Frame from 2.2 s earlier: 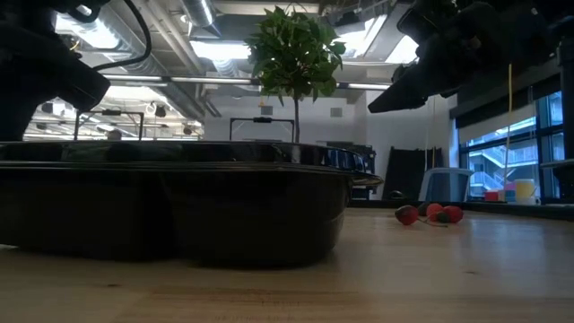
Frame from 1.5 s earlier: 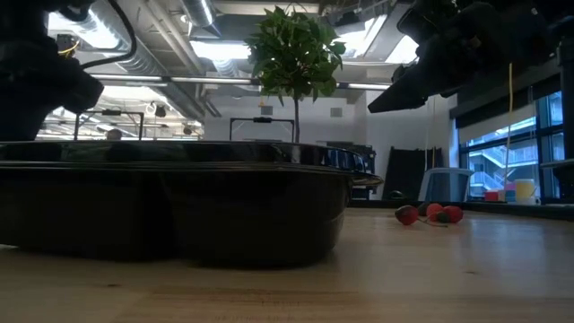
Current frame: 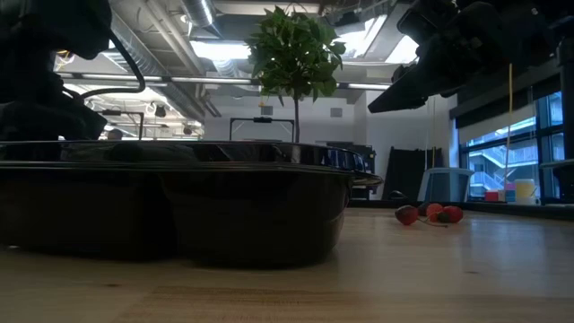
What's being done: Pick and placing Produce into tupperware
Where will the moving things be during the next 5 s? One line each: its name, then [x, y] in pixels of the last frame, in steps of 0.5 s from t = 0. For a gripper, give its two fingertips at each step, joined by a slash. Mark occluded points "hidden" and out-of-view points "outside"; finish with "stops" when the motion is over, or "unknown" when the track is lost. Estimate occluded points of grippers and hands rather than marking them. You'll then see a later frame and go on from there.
robot's left gripper: outside outside outside [35, 193]/[41, 192] [112, 136]/[114, 129] [168, 151]/[158, 143] [144, 188]/[127, 186] [146, 188]/[130, 186] [151, 188]/[135, 186] [155, 188]/[130, 185] [183, 131]/[161, 120]
robot's right gripper: [382, 105]/[370, 114] [382, 105]/[370, 114] [382, 105]/[370, 114] [380, 100]/[368, 110] [379, 100]/[368, 109] [378, 97]/[368, 110] stops

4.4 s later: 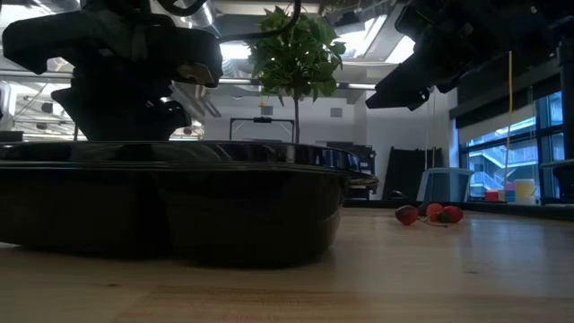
robot's left gripper: [153, 188]/[131, 186] [170, 156]/[145, 148] [222, 68]/[207, 52] [206, 111]/[194, 98] [202, 123]/[192, 112] [203, 124]/[193, 114] stops
robot's right gripper: [377, 95]/[368, 109] [377, 95]/[368, 109] [397, 130]/[392, 144] [394, 157]/[404, 168] [410, 184]/[426, 188] [411, 184]/[426, 188] [412, 196]/[428, 200] [415, 204]/[430, 209] [415, 207]/[430, 211] [416, 224]/[430, 225] [420, 225]/[427, 226]

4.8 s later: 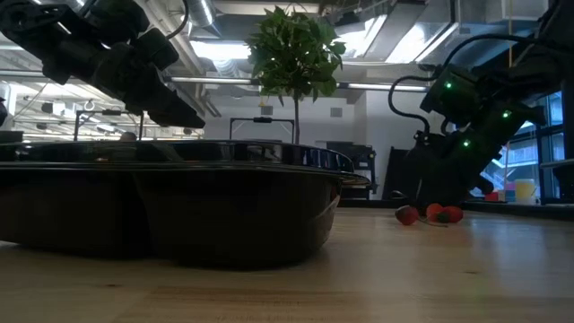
dark berry: [425, 209] [419, 206] [332, 130] [274, 110] hidden hidden hidden hidden hidden hidden hidden
robot's right gripper: [419, 224]/[428, 225] [404, 215]/[411, 217] [322, 113]/[325, 120] [259, 127]/[260, 138] [262, 151]/[261, 165] [263, 151]/[261, 166] [267, 129]/[263, 159] [341, 92]/[340, 110] [388, 155]/[391, 160] [392, 190]/[395, 190] [399, 233]/[402, 229]

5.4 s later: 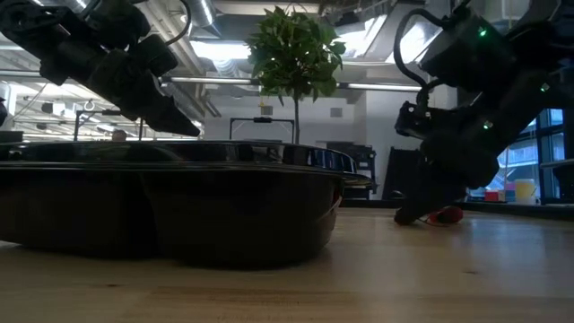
red radish with green top: [407, 215] [352, 149] hidden hidden hidden hidden hidden hidden hidden hidden hidden
robot's right gripper: [399, 233]/[401, 231] [354, 185]/[355, 185] [247, 50]/[247, 55] [163, 88]/[164, 94] [163, 154]/[165, 158] [163, 155]/[166, 160] [163, 155]/[167, 160] [163, 154]/[168, 161] [178, 134]/[185, 150] [356, 131]/[367, 140] [435, 184]/[446, 180]

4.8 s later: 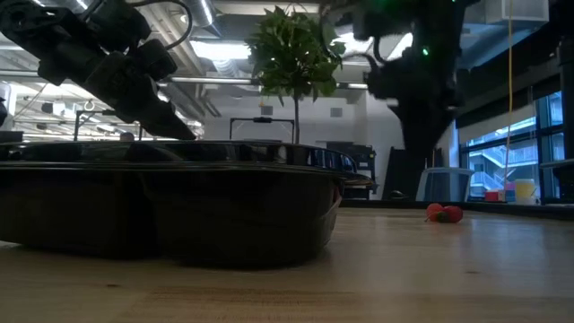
black plastic compartment container: [163, 202] [163, 202] [163, 202] [163, 202] [163, 202] [163, 202] [163, 202] [163, 202] [165, 175] [168, 130] [157, 156]
red radish with green top: [451, 214] [451, 214] [451, 214] [451, 214] [451, 214] [437, 189] [355, 125] [258, 95] [221, 121] hidden hidden
robot's right gripper: [414, 167]/[426, 164] [450, 204]/[461, 198] [452, 222]/[461, 217] [448, 229]/[456, 226] [447, 227]/[450, 226] [447, 212]/[450, 211] [343, 126]/[346, 130] [240, 77]/[242, 83] [210, 157]/[213, 160] [209, 176]/[211, 179] [196, 156]/[199, 160]

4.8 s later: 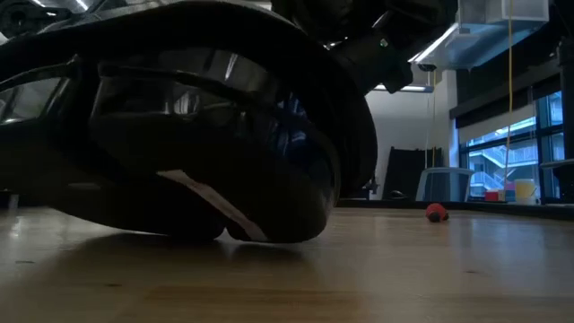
black plastic compartment container: [166, 125] [143, 202] [143, 202] [143, 202] [143, 202] [143, 202] [160, 199] [188, 193] [216, 195] [242, 199] [277, 201]
robot's right gripper: [208, 174]/[210, 177] [186, 131]/[187, 137] [186, 125]/[186, 134] [186, 122]/[186, 136] [209, 134]/[208, 149] [268, 138]/[264, 157] [283, 168]/[281, 182] [286, 186]/[287, 194] [297, 193]/[299, 201] [333, 204]/[334, 214] [311, 198]/[318, 207]

